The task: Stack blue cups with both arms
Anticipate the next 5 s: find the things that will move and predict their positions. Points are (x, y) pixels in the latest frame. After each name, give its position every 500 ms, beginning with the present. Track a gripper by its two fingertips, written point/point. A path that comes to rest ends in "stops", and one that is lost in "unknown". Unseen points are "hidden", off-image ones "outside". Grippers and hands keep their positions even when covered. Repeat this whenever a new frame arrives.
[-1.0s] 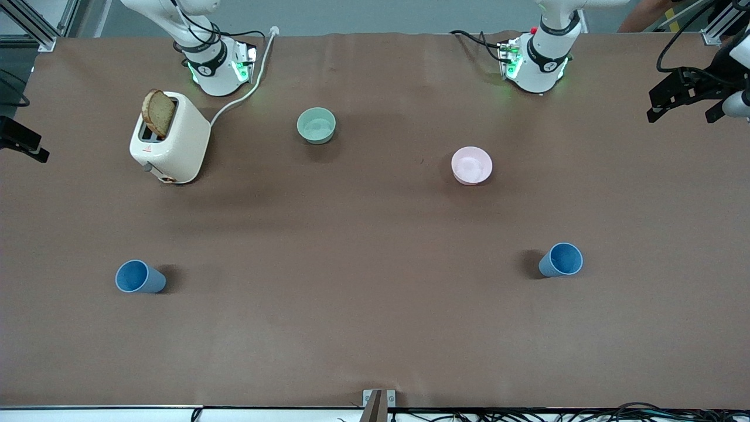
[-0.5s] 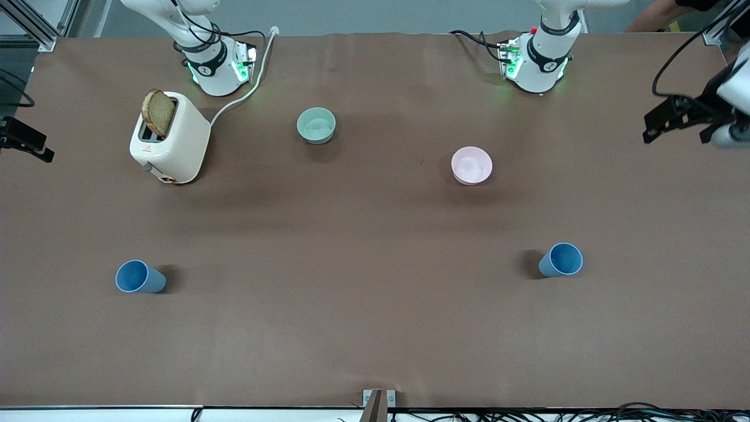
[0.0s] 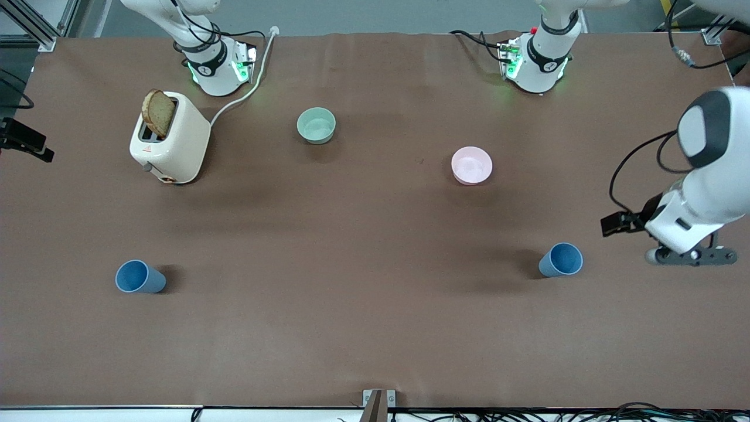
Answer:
blue cup: (560, 260) (560, 260) (560, 260) (540, 256) (435, 218) (394, 212) stops
blue cup: (141, 277) (141, 277) (141, 277) (141, 277) (141, 277) (142, 276) (138, 265) (170, 232) (255, 203) (344, 190) (382, 194)
robot's left gripper: (606, 234)/(648, 233) (583, 259)/(614, 258) (575, 259)/(587, 259) (554, 255)/(556, 255) (447, 213)/(449, 213) (396, 204)/(398, 204) (404, 228)/(422, 223) (517, 229)/(563, 219) (640, 159)/(698, 157) (656, 132)/(712, 130) (653, 128)/(709, 126)
robot's right gripper: (1, 157)/(51, 158) (2, 190)/(48, 194) (55, 241)/(92, 244) (94, 263)/(125, 264) (105, 270)/(132, 271) (125, 273)/(128, 273) (123, 268)/(125, 268) (136, 230)/(138, 230) (236, 195)/(238, 196) (332, 187)/(335, 188) (367, 190)/(369, 190)

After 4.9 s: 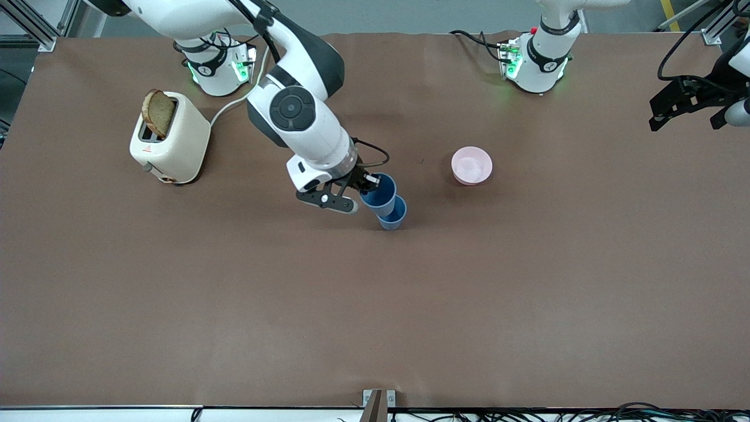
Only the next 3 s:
blue cup: (380, 195) (388, 194) (390, 199) (391, 208) stops
robot's left gripper: (654, 127)/(711, 125) (653, 128)/(709, 126) (653, 128)/(709, 126) (652, 128)/(707, 126) (651, 128)/(707, 126) (645, 126)/(701, 126) (632, 122)/(686, 123)
robot's right gripper: (362, 190)/(364, 190) (373, 190)/(375, 190) (374, 195)/(376, 195) (363, 197)/(380, 200) (295, 201)/(325, 208) (159, 199)/(200, 206) (33, 168)/(82, 174)

